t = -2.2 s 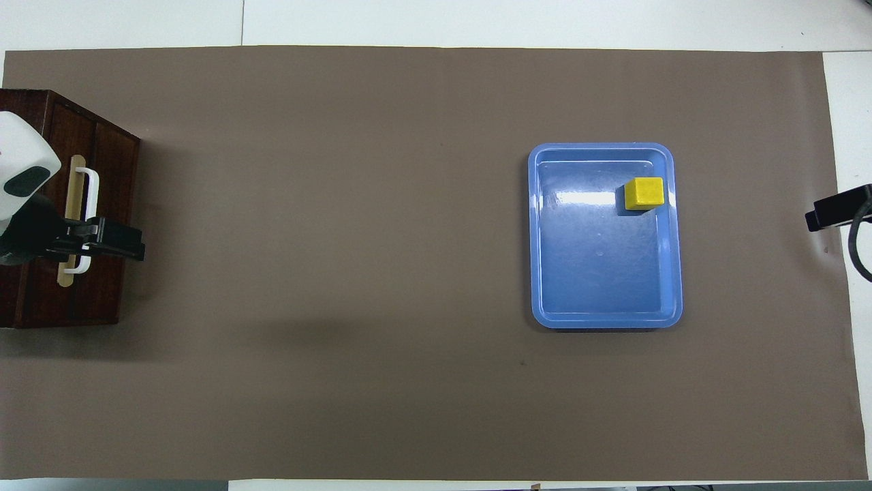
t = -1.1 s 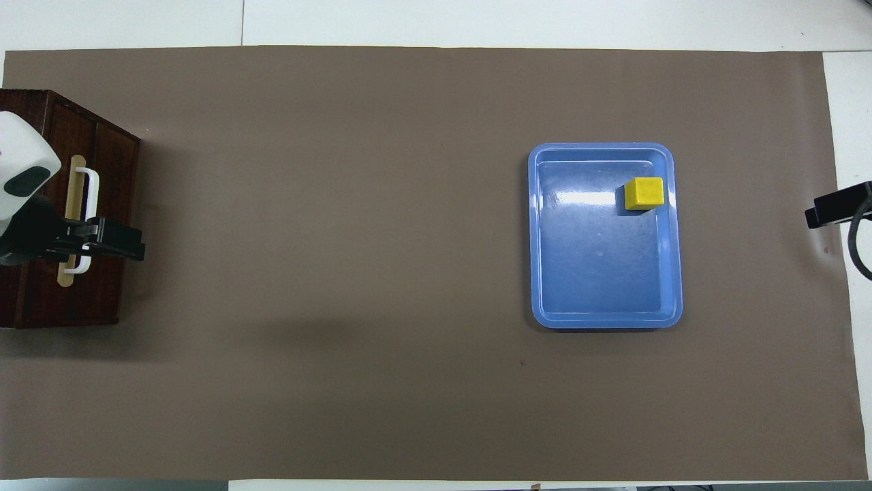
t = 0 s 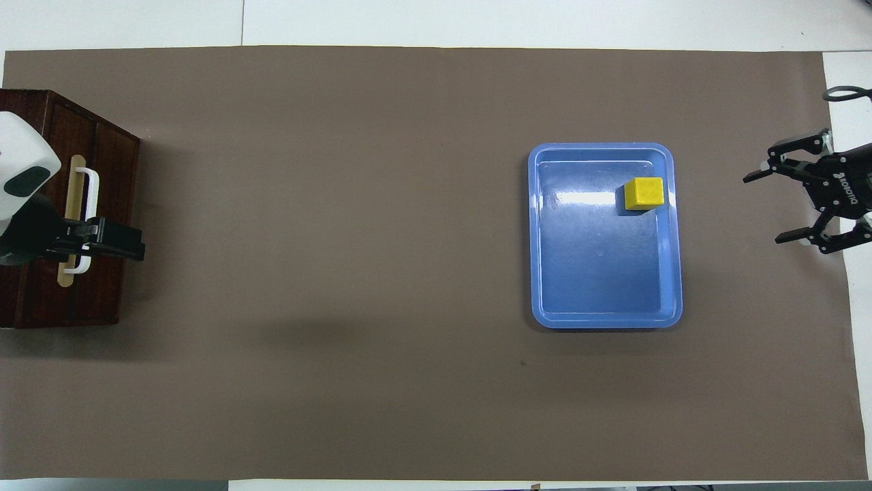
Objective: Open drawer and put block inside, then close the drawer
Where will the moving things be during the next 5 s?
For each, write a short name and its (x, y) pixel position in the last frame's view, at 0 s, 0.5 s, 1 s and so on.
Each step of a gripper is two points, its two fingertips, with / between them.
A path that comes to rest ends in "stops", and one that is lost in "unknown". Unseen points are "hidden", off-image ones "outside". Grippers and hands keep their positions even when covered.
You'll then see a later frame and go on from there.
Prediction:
yellow block: (644, 192) (644, 192) (644, 192) (644, 192) (644, 192) (644, 192) (644, 192) (644, 192) (643, 189) (642, 187) (629, 170)
robot's left gripper: (137, 251)/(66, 253) (136, 250)/(65, 253) (131, 246)/(57, 246) (122, 229)/(42, 222) (140, 219)/(65, 203) (144, 211)/(76, 192) (143, 210)/(79, 191) (138, 211)/(74, 193) (135, 215)/(71, 200) (140, 221)/(78, 207) (148, 221)/(87, 207)
robot's right gripper: (781, 236)/(749, 181) (730, 234)/(716, 179) (692, 223)/(684, 173) (677, 210)/(671, 161) (667, 212)/(661, 166) (663, 211)/(657, 164) (652, 209)/(644, 162) (655, 209)/(648, 162) (651, 202)/(646, 168) (648, 198)/(644, 171) (637, 183)/(632, 153)

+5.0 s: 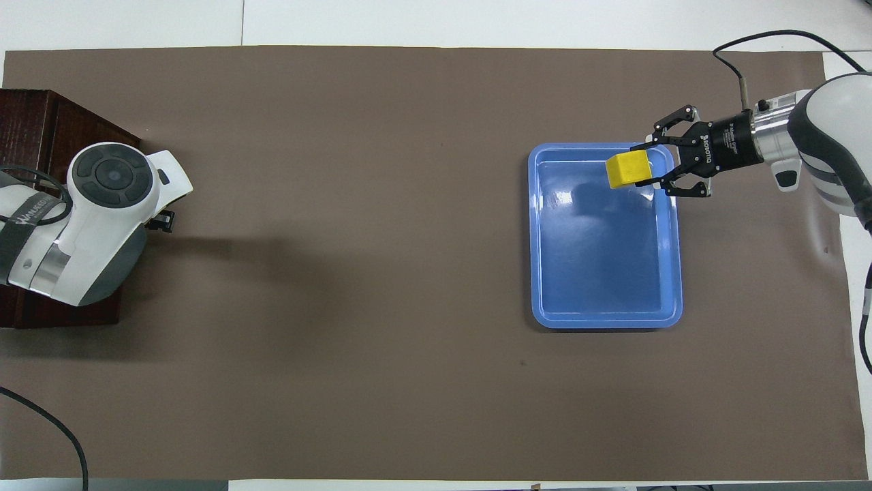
yellow block: (628, 169) (598, 151) (569, 146) (547, 143) (548, 143) (549, 142) (549, 142) (522, 150) (478, 164) (438, 174) (418, 171)
wooden drawer with white handle: (26, 214) (47, 214) (65, 213) (82, 213) (90, 213) stops
robot's left gripper: (149, 221)/(87, 207) (174, 220)/(114, 204) (195, 222)/(138, 204) (212, 223)/(156, 204) (217, 224)/(162, 204) (208, 216)/(149, 195) (215, 194)/(146, 184) (281, 180)/(226, 217) (305, 147)/(287, 212) (352, 144)/(350, 208) (364, 152)/(366, 216)
robot's right gripper: (636, 182)/(631, 152) (600, 164)/(596, 128) (555, 162)/(551, 123) (555, 161)/(551, 121) (557, 160)/(553, 121) (558, 160)/(555, 121) (559, 160)/(555, 121) (541, 166)/(537, 127) (485, 178)/(482, 139) (444, 191)/(442, 152) (423, 189)/(423, 151)

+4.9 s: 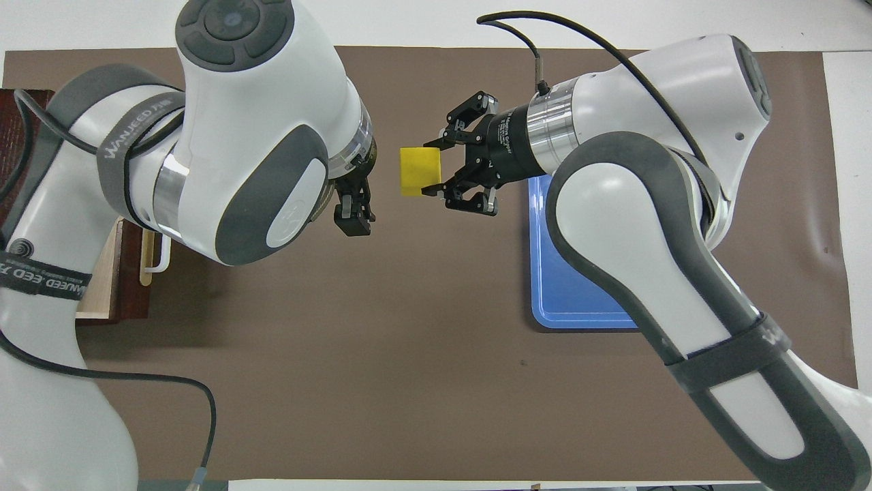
yellow block: (421, 170) (410, 174) (410, 175) (410, 175) (410, 175) (409, 176) (409, 180) (411, 182) (351, 164) (210, 126) (110, 137)
robot's left gripper: (364, 150)/(366, 213) (365, 148)/(368, 212) (377, 154)/(380, 218) (386, 157)/(389, 221) (394, 157)/(398, 221) (394, 161)/(397, 207) (395, 164)/(397, 201) (398, 167)/(401, 204) (344, 147)/(343, 183) (185, 105)/(175, 140) (81, 137)/(71, 174)
robot's right gripper: (428, 188)/(428, 150) (416, 192)/(417, 154) (416, 192)/(417, 154) (416, 193)/(417, 155) (416, 194)/(417, 155) (416, 198)/(416, 160) (416, 199)/(416, 161) (423, 204)/(426, 141) (476, 169)/(483, 102) (617, 156)/(605, 89) (708, 168)/(661, 125)

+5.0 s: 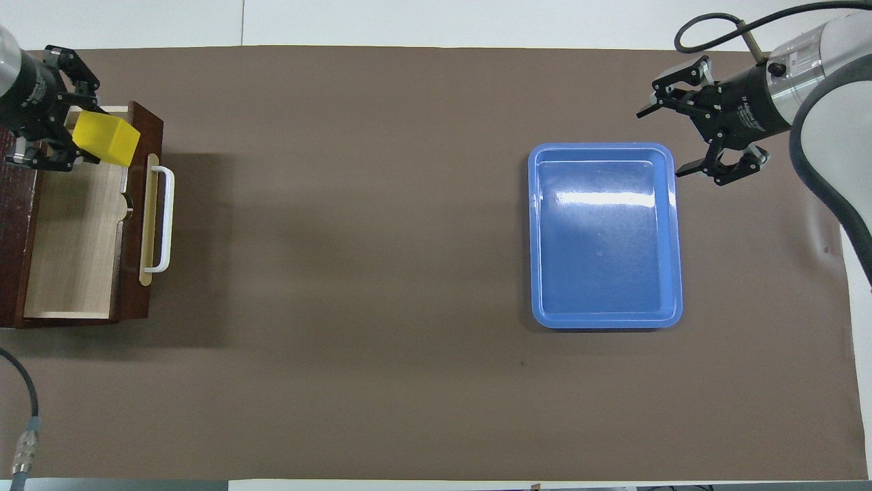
yellow block: (105, 138) (68, 169) (73, 186) (88, 205) (92, 213) (96, 219) stops
robot's left gripper: (81, 139)/(71, 176) (61, 150)/(55, 186) (67, 168)/(60, 202) (84, 189)/(76, 220) (94, 201)/(86, 232) (93, 203)/(86, 234) (90, 189)/(77, 244) (55, 160)/(45, 221) (84, 150)/(55, 217) (109, 166)/(48, 208) (125, 188)/(54, 210)
robot's right gripper: (711, 168)/(664, 126) (828, 169)/(763, 152) outside/(850, 206) outside/(829, 256) outside/(812, 246) outside/(820, 252) outside/(821, 248) outside/(821, 244) outside/(821, 244) outside/(822, 243) outside/(821, 237)

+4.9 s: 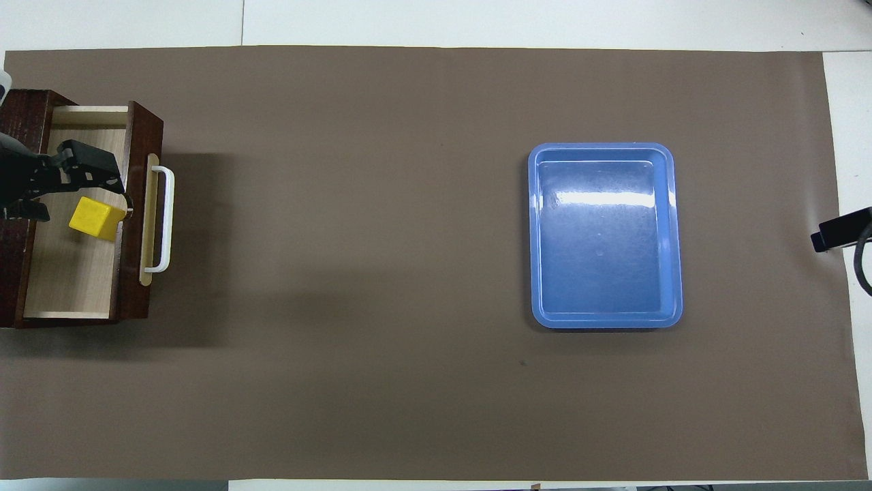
yellow block: (97, 218) (97, 218) (97, 218) (97, 218) (97, 218) (97, 218) (97, 218) hidden hidden (82, 218) (35, 218)
wooden drawer with white handle: (90, 213) (90, 213) (90, 213) (90, 213) (90, 213) (90, 213) (90, 213) (90, 213) (89, 213) (76, 213) (37, 214)
robot's left gripper: (115, 185)/(45, 210) (166, 213)/(98, 220) (202, 222)/(140, 217) (198, 215)/(139, 211) (172, 209)/(114, 209) (149, 207)/(90, 207) (182, 202)/(121, 199) (222, 208)/(165, 204) (209, 200)/(153, 197) (178, 195)/(119, 194) (132, 193)/(72, 193)

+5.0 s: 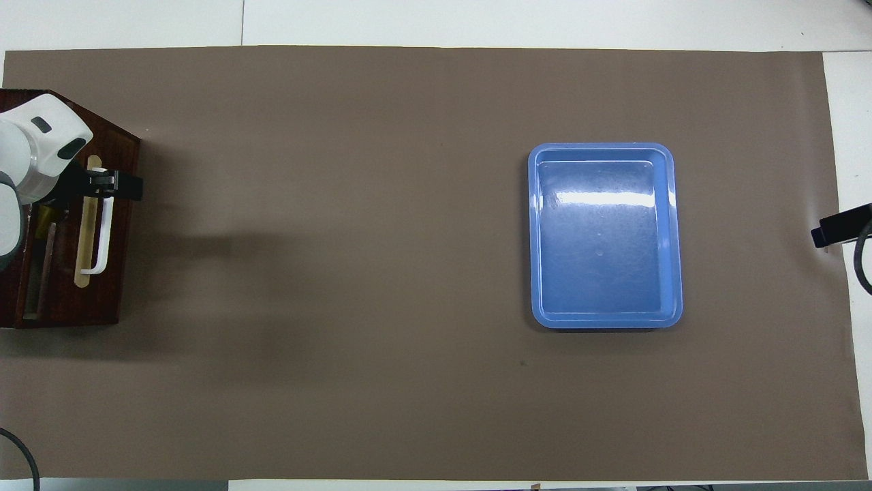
robot's left gripper: (135, 192)/(75, 192) (122, 195)/(62, 194) (110, 198)/(47, 197) (93, 219)/(24, 217) (98, 242)/(26, 238) (107, 224)/(32, 217) (104, 214)/(30, 212) (82, 215)/(5, 218) (83, 223)/(6, 225) (95, 231)/(22, 233) (98, 238)/(24, 240)

